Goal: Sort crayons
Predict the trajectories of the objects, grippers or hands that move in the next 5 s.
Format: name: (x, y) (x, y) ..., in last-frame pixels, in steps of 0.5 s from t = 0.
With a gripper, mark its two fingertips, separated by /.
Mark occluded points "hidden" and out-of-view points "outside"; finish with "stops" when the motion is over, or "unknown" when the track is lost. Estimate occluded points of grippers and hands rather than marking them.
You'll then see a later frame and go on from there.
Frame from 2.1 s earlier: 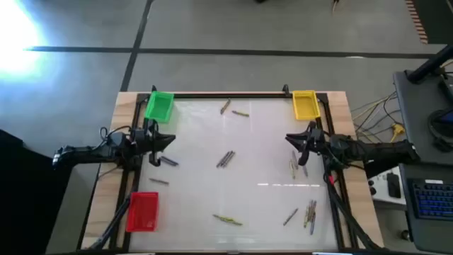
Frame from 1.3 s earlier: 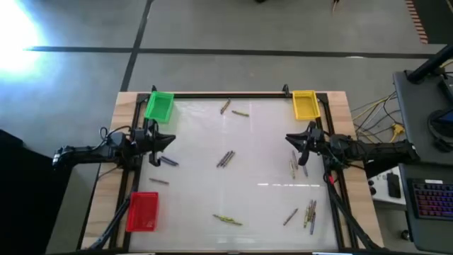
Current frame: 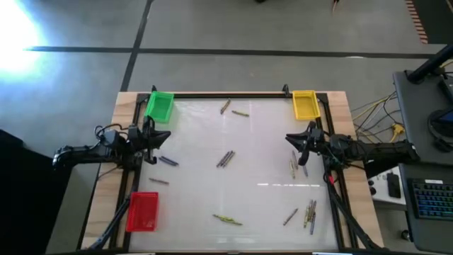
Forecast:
robot's left gripper: (171, 133)/(171, 133) (159, 125)/(159, 125) (135, 114)/(135, 114) (166, 131)/(166, 131) (187, 133)/(187, 133) (199, 122)/(201, 127) (218, 120)/(221, 126) (230, 127)/(232, 132) (217, 130)/(220, 135) (213, 137)/(215, 142) (218, 140)/(219, 145)
robot's right gripper: (283, 140)/(284, 138) (284, 137)/(284, 136) (278, 139)/(279, 138) (273, 139)/(274, 137) (273, 143)/(275, 142) (283, 140)/(284, 139) (293, 142)/(295, 141) (294, 140)/(296, 139) (293, 146)/(295, 145) (301, 155)/(303, 154) (303, 160)/(308, 157)

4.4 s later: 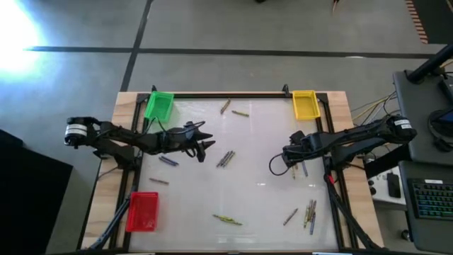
blue crayon: (304, 167) (303, 168) (301, 168) (298, 168) hidden (292, 168) (296, 168) (293, 149) (303, 106) (302, 102) (302, 98)
light green crayon: (292, 169) (292, 169) (292, 169) (291, 169) (287, 170) (283, 171) stops
robot's left gripper: (213, 136)/(215, 141) (217, 139)/(219, 145) (218, 142)/(220, 147) stops
robot's right gripper: (299, 153)/(301, 152) (302, 159)/(308, 156) (305, 162)/(308, 160) (303, 164)/(307, 162) (290, 165)/(295, 163) (292, 166)/(296, 165) (294, 165)/(294, 165) (291, 144)/(291, 144) (304, 102)/(304, 102) stops

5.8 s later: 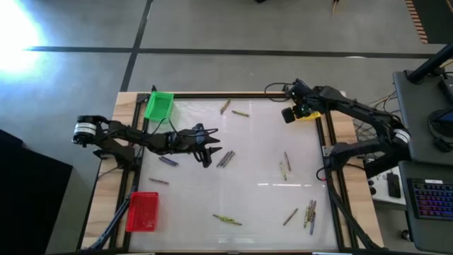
robot's left gripper: (220, 142)/(222, 147) (220, 142)/(222, 147) (220, 142)/(222, 147) (220, 142)/(222, 147) (219, 143)/(221, 148) (218, 144)/(220, 149) (220, 144)/(222, 150) (218, 144)/(220, 151) (219, 127)/(222, 134) (227, 122)/(230, 129) (239, 128)/(240, 134)
robot's right gripper: (296, 114)/(297, 113) (297, 122)/(298, 122) (290, 132)/(295, 128) (288, 138)/(297, 132) (287, 137)/(290, 135) (283, 142)/(292, 133) (285, 139)/(286, 139) (284, 147)/(291, 140) (269, 148)/(275, 142) (265, 146)/(272, 139) (274, 153)/(280, 146)

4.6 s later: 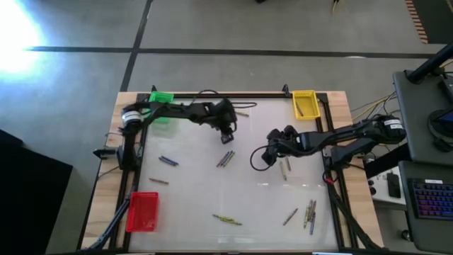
robot's left gripper: (230, 126)/(233, 132) (240, 131)/(241, 136) (237, 148)/(238, 153) (233, 155)/(235, 161) (235, 165)/(236, 171) (234, 165)/(235, 171) (235, 155)/(236, 161) (236, 151)/(238, 156) (232, 155)/(233, 161) (219, 146)/(221, 152) (204, 141)/(206, 147)
robot's right gripper: (266, 147)/(272, 140) (275, 154)/(281, 147) (282, 178)/(288, 172) (295, 200)/(302, 193) (294, 220)/(296, 210) (305, 215)/(307, 204) (302, 188)/(308, 180) (284, 176)/(290, 169) (280, 175)/(286, 169) (281, 172)/(282, 171) (257, 157)/(257, 157)

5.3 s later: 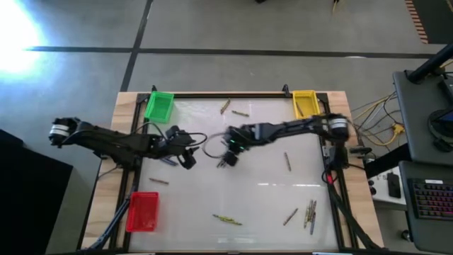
light green crayon: (227, 147) (214, 139) (200, 131) (195, 133) (197, 139) (194, 144) (189, 136) (173, 113) (160, 95) hidden hidden
robot's left gripper: (195, 142)/(198, 148) (187, 151)/(190, 156) (176, 135)/(180, 139) (183, 131)/(187, 137) (190, 134)/(193, 143) (196, 137)/(197, 141) (196, 139)/(196, 139) (174, 114)/(174, 114) (156, 101)/(157, 101) (158, 104)/(165, 104) (181, 104)/(186, 108)
robot's right gripper: (227, 147)/(227, 147) (195, 129)/(195, 129) (193, 126)/(193, 126) (197, 133)/(197, 133) (197, 142)/(197, 141) (195, 143)/(195, 143) (195, 142)/(195, 142) (204, 146)/(205, 142) (206, 162)/(207, 158) (212, 163)/(213, 159) (244, 158)/(246, 155)

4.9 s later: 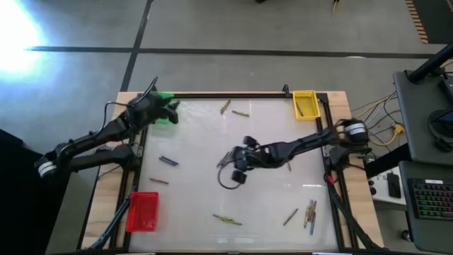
yellow-green crayon: (223, 217) (223, 217) (223, 217) (223, 217) (223, 217) (223, 217) (223, 217) hidden hidden hidden (202, 177)
robot's left gripper: (175, 99)/(180, 102) (193, 116)/(196, 121) (203, 122)/(206, 128) (211, 128)/(213, 134) (211, 138)/(213, 144) (206, 155)/(207, 162) (202, 155)/(204, 162) (202, 153)/(205, 159) (202, 152)/(204, 159) (201, 152)/(204, 159) (196, 147)/(198, 153)
robot's right gripper: (233, 160)/(235, 156) (267, 155)/(270, 152) (284, 153)/(287, 151) (286, 160)/(291, 156) (247, 165)/(250, 158) (232, 177)/(232, 170) (221, 203)/(220, 197) (215, 217)/(215, 212) (220, 209)/(219, 208) (215, 183)/(215, 183) (203, 175)/(203, 175)

